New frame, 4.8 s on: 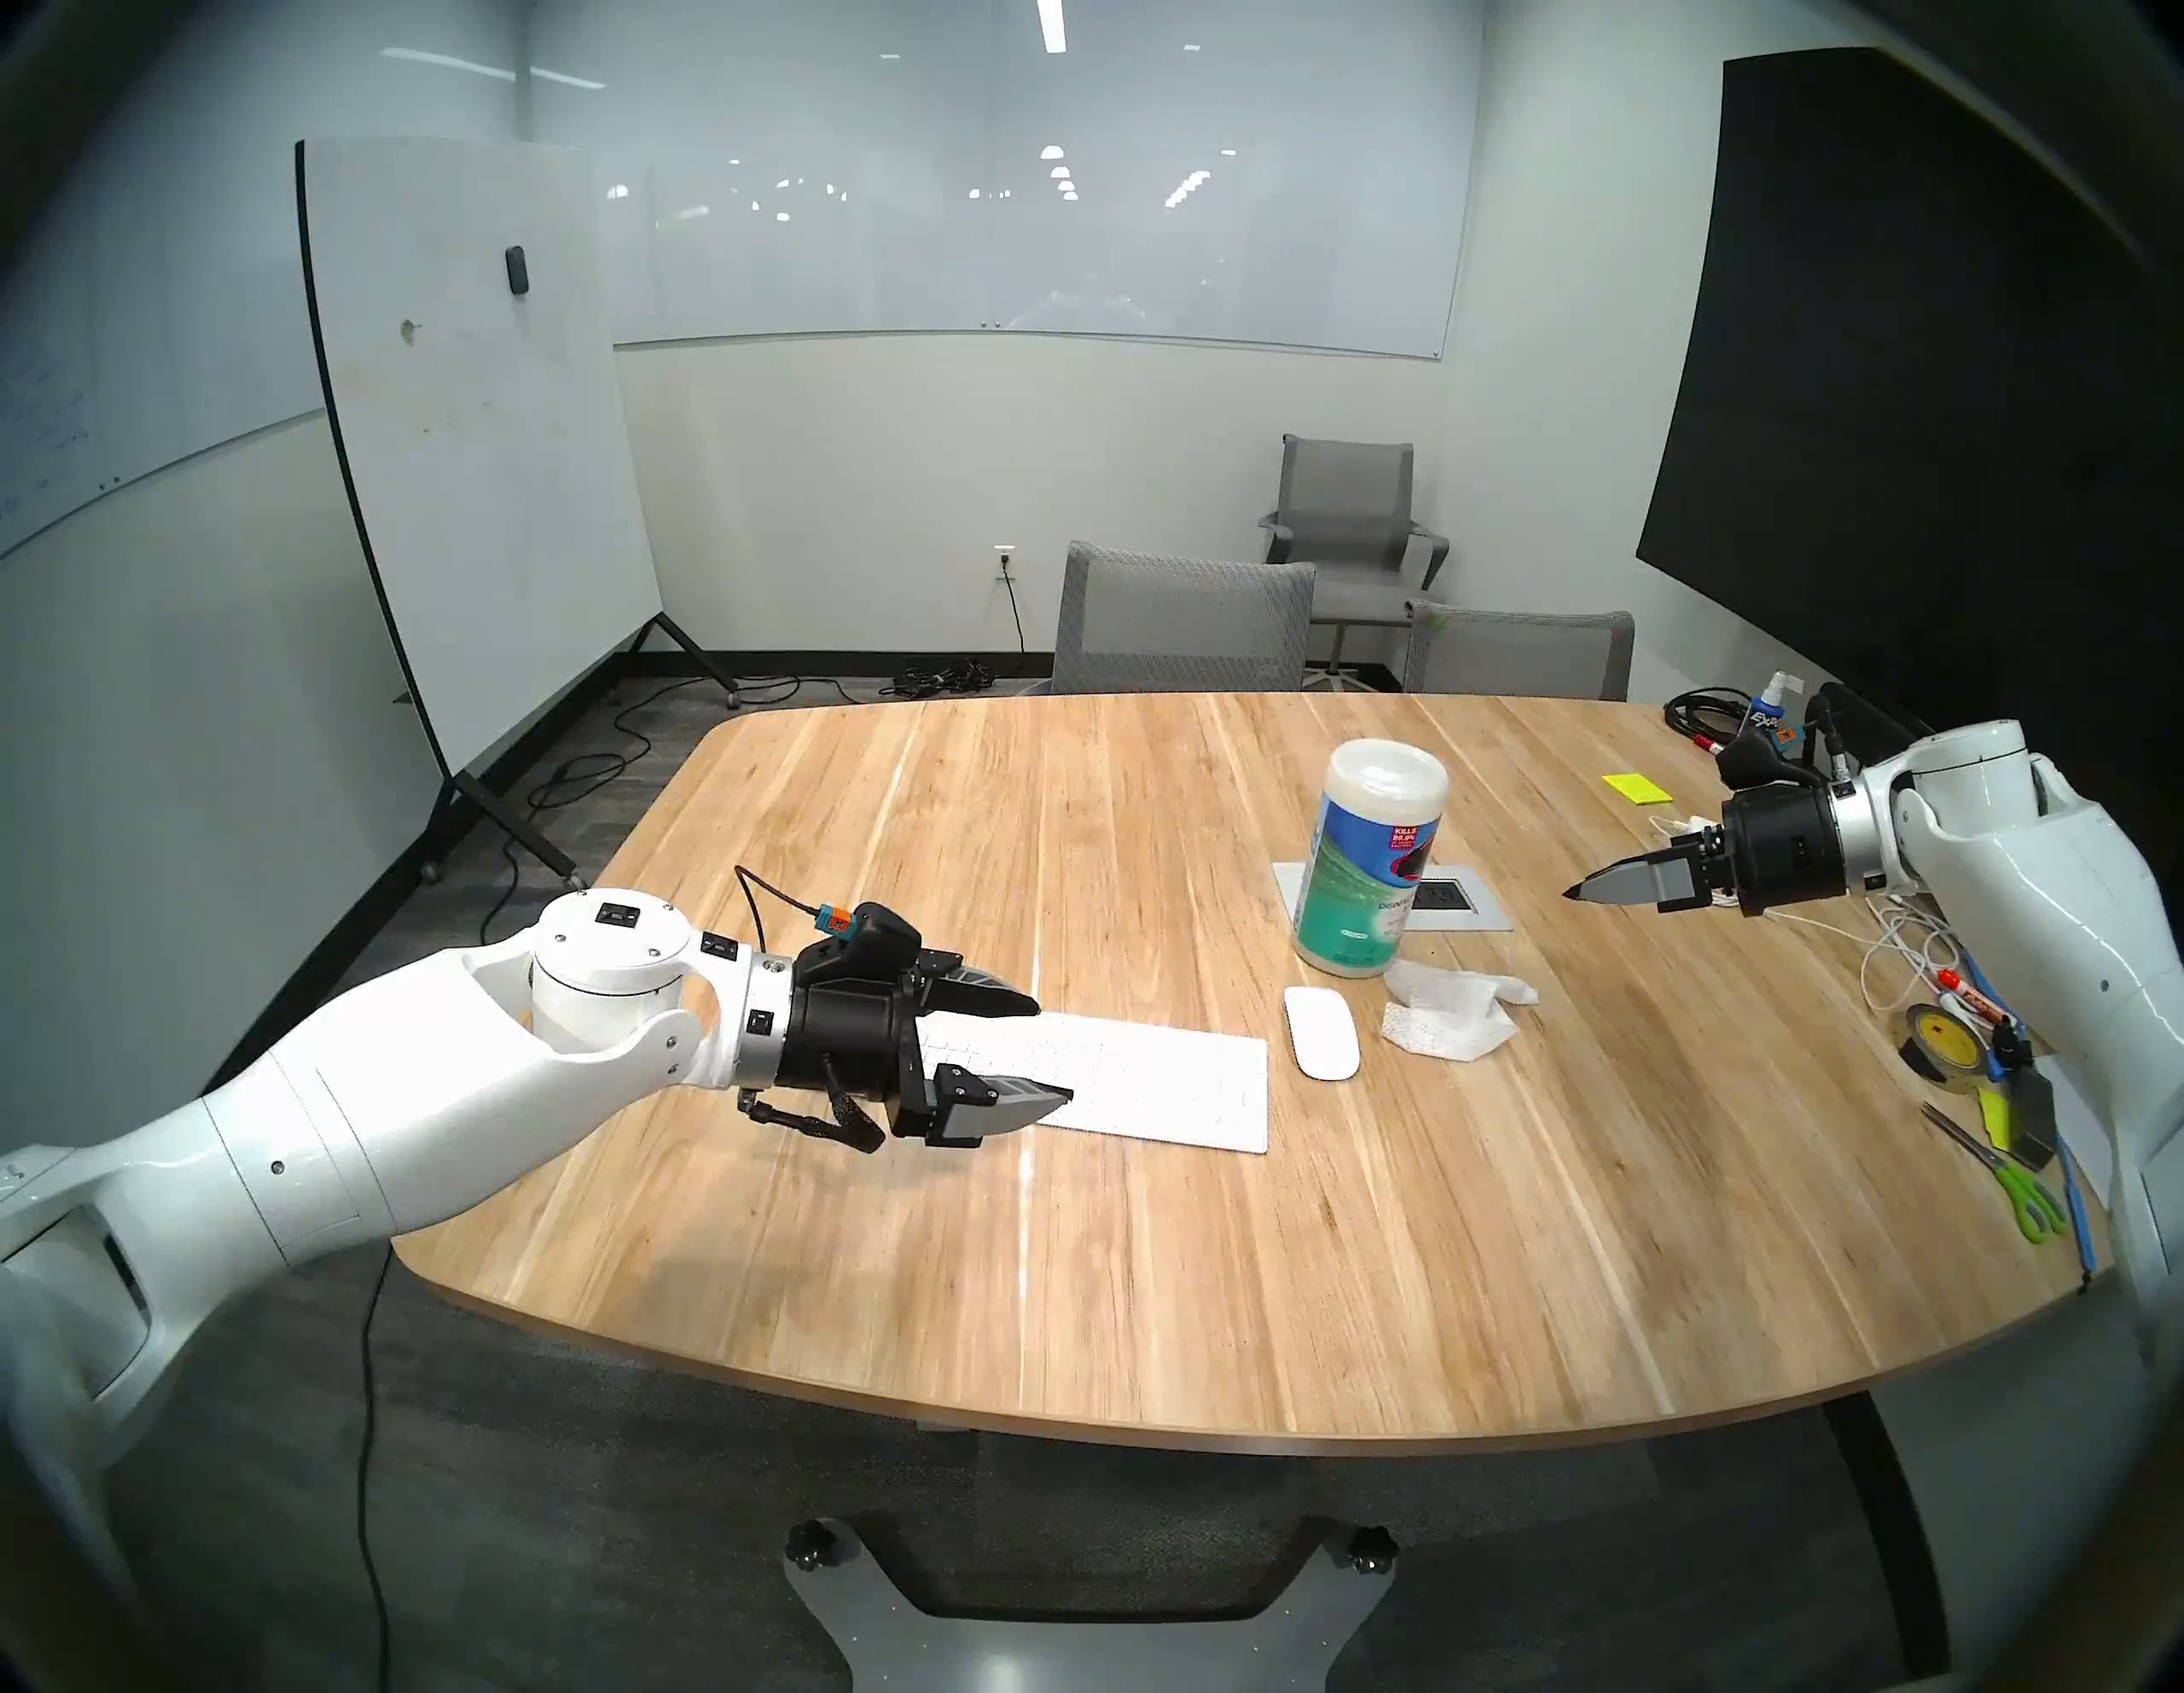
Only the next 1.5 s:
robot's right gripper: (1595, 883)/(1575, 896) (1561, 933)/(1557, 956) (1508, 961)/(1487, 989) (1503, 982)/(1480, 1009)

